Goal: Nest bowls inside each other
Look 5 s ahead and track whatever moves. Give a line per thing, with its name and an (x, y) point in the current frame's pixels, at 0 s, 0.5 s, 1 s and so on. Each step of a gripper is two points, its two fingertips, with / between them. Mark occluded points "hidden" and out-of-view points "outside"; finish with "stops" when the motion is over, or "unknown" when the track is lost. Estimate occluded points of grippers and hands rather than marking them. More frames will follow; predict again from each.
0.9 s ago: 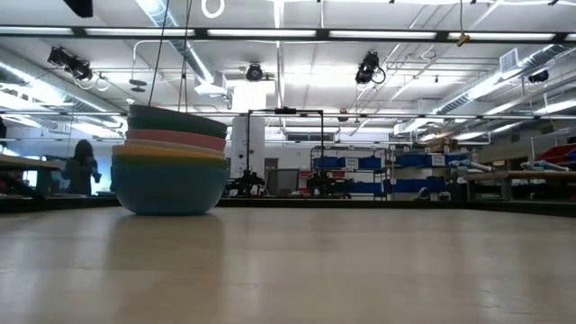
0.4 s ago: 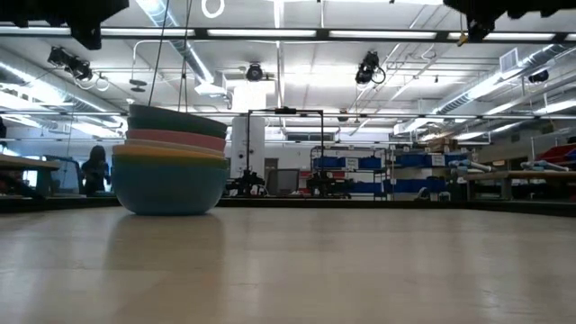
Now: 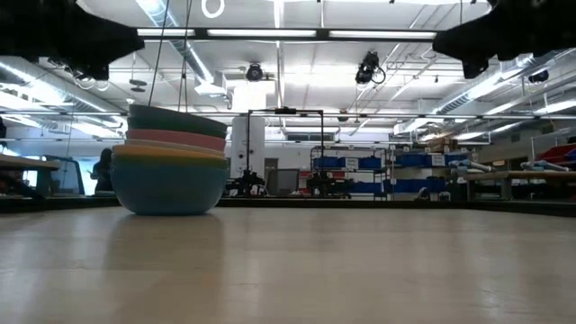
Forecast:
robot's left gripper: (143, 39)/(136, 29) (150, 68)/(145, 61) (151, 80)/(149, 75) (152, 82)/(151, 78) (154, 89)/(157, 87) stops
robot's right gripper: (440, 37)/(433, 45) (444, 71)/(438, 77) (444, 97)/(438, 101) (437, 97)/(433, 101) (429, 99)/(428, 102) stops

